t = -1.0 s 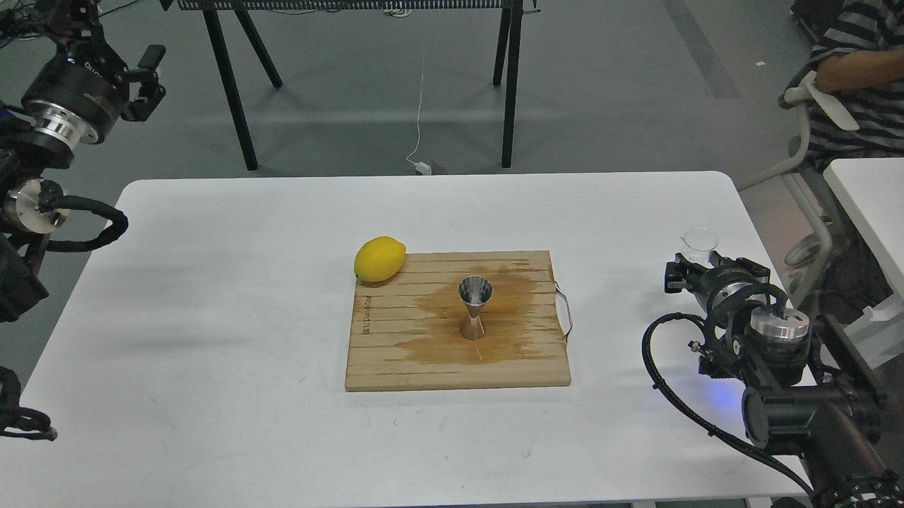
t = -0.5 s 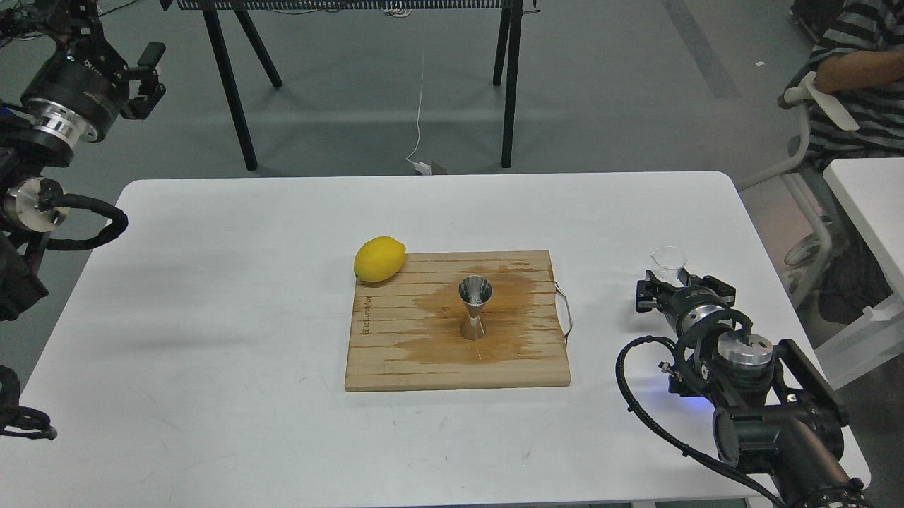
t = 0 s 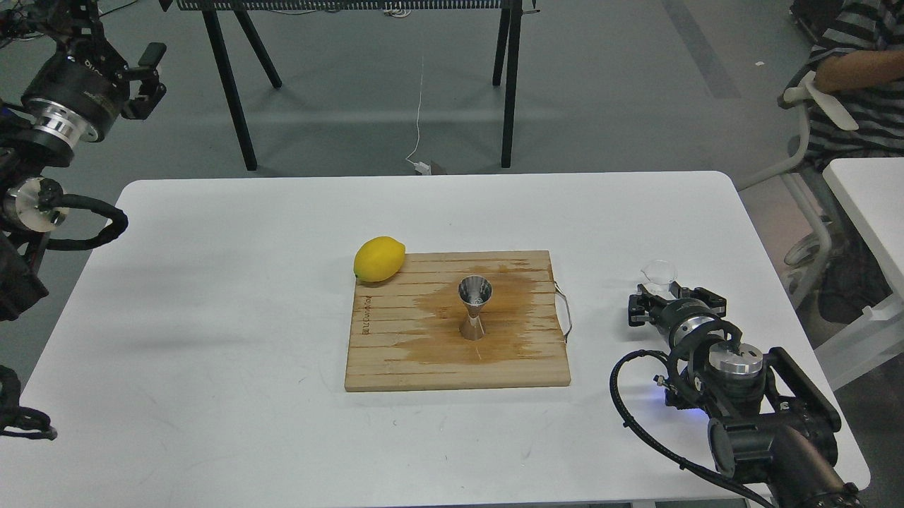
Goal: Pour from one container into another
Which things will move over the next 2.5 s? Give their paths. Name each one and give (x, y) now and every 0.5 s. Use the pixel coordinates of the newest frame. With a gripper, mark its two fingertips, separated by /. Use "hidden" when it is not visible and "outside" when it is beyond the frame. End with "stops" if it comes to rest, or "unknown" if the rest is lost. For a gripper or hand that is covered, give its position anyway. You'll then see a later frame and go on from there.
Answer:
robot's left gripper: outside/(157, 43) outside/(157, 43) outside/(156, 37) outside/(158, 57) (173, 74)/(214, 124) (151, 69)/(197, 119)
robot's right gripper: (678, 290)/(637, 294) (683, 292)/(632, 298) (714, 265)/(658, 274) (680, 115)/(617, 150) (699, 143)/(642, 186) (716, 129)/(658, 168)

